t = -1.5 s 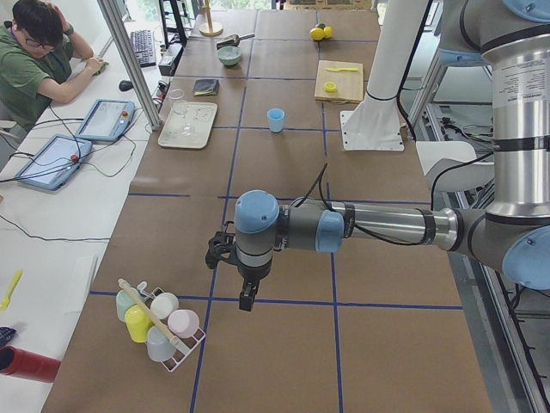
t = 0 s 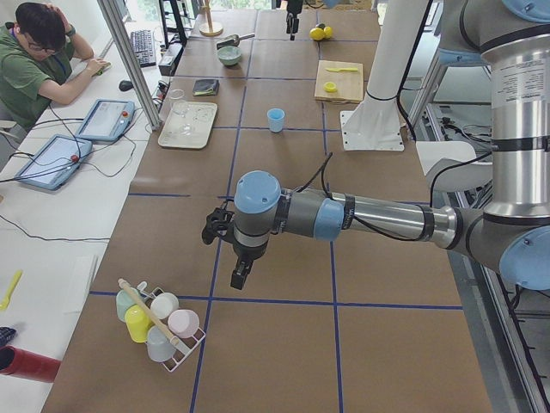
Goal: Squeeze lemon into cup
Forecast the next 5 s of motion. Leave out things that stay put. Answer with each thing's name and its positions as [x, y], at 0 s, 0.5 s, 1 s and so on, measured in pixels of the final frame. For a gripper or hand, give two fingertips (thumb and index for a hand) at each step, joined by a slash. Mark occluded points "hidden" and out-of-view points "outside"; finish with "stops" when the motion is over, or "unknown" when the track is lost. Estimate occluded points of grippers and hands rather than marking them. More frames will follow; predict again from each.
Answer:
yellow lemon slice: [330, 85] [330, 85] [330, 85] [330, 85] [330, 85] [330, 85] [329, 84] [329, 83] [327, 82] [324, 81] [310, 85]
human hand on the left: [54, 15]/[46, 6] [53, 17]/[43, 10] [51, 19]/[41, 14] stops
robot's right gripper: [291, 41]/[288, 35] [310, 68]/[308, 59] [325, 81]/[322, 72] [327, 88]/[324, 79] [329, 92]/[326, 82] [330, 93]/[327, 84] [329, 93]/[327, 85] [329, 91]/[327, 84] [329, 84]/[327, 78] [323, 81]/[322, 77] [317, 83]/[316, 78]

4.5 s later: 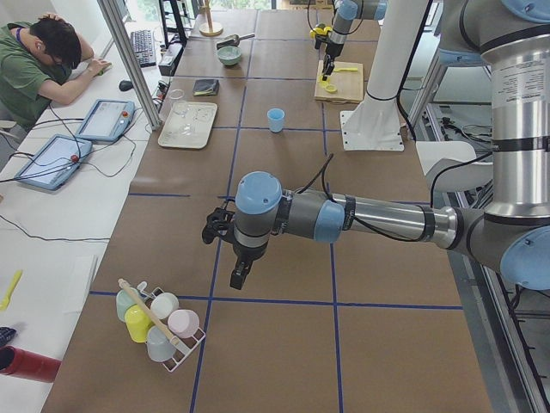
yellow lemon slice: [324, 81] [309, 86] [294, 90] [282, 99] [273, 107] hidden hidden hidden hidden hidden hidden
robot's left gripper: [239, 285]/[252, 257] [240, 287]/[252, 258] [241, 289]/[253, 260] [242, 291]/[254, 261] [243, 294]/[255, 264] [244, 294]/[255, 265] [243, 293]/[255, 264] [235, 284]/[249, 257] [214, 267]/[234, 243] [194, 252]/[217, 232] [214, 228]/[233, 208]
robot's right gripper: [323, 81]/[322, 77] [316, 83]/[316, 78] [295, 88]/[296, 83] [276, 101]/[277, 96] [272, 108]/[273, 103] [273, 110]/[274, 100] [273, 110]/[274, 97] [259, 95]/[258, 82] [243, 59]/[239, 49] [251, 28]/[245, 19] [272, 10]/[269, 2]

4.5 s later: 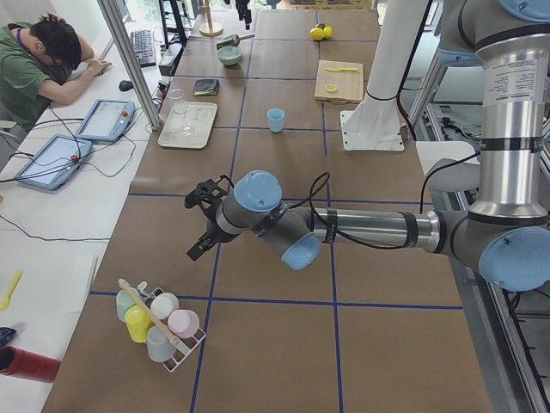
metal muddler with black tip: hidden hidden [269, 223] [269, 223] [269, 223] [269, 223] [263, 211] [251, 187] [240, 163] [233, 125] [234, 97]
robot's left gripper: [194, 251]/[217, 230] [216, 226]/[235, 206] [231, 226]/[241, 205] [239, 231]/[242, 216] [246, 231]/[248, 217] [250, 232]/[252, 219] [250, 229]/[251, 223] [243, 205]/[246, 199] [220, 147]/[225, 142] [217, 94]/[224, 91] [233, 53]/[240, 51]
robot's right gripper: [253, 26]/[247, 17] [274, 9]/[271, 2] [279, 9]/[277, 2] [280, 9]/[278, 2] [280, 9]/[278, 2] [280, 10]/[278, 3] [280, 10]/[278, 3] [280, 10]/[278, 3] [280, 8]/[278, 1] stops

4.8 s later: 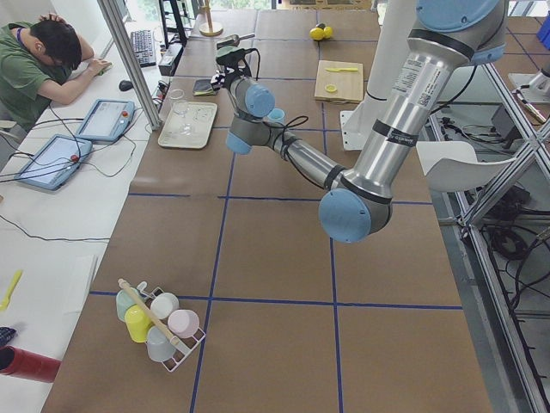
metal muddler with black tip: [229, 101] [245, 90] [260, 80] [264, 86] [268, 91] [271, 96] [273, 101] [269, 93] [262, 78] [253, 89] [243, 109]
human hand on the left: [52, 21]/[40, 16] [52, 21]/[40, 16] [52, 21]/[41, 17] [62, 31]/[53, 26] [71, 41]/[66, 36] [75, 55]/[74, 53] [75, 70]/[79, 75] [74, 75]/[79, 82] [72, 73]/[76, 80] stops
robot's left gripper: [224, 62]/[231, 60] [244, 49]/[251, 47] [253, 65]/[259, 63] [259, 75]/[265, 73] [262, 77]/[268, 75] [264, 83]/[270, 81] [266, 90]/[272, 88] [265, 82]/[271, 80] [255, 62]/[261, 59] [240, 66]/[246, 64] [228, 98]/[233, 96]

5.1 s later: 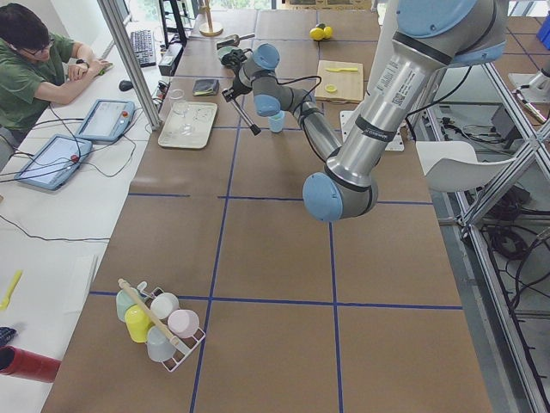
metal muddler with black tip: [242, 113] [247, 152] [253, 192] [258, 203] [264, 207] [269, 212] [270, 213] [270, 214] [271, 214] hidden hidden
human hand on the left: [70, 73]/[74, 80] [51, 78]/[48, 81] [31, 83]/[22, 82] [28, 84]/[19, 85] [30, 85]/[21, 87] stops
robot's left gripper: [226, 103]/[232, 101] [224, 149]/[229, 145] [231, 195]/[234, 191] [236, 213]/[237, 208] [242, 218]/[243, 213] [249, 217]/[251, 212] [252, 219]/[254, 210] [247, 208]/[254, 192] [217, 240]/[234, 222] [225, 296]/[239, 268] [257, 319]/[262, 284]

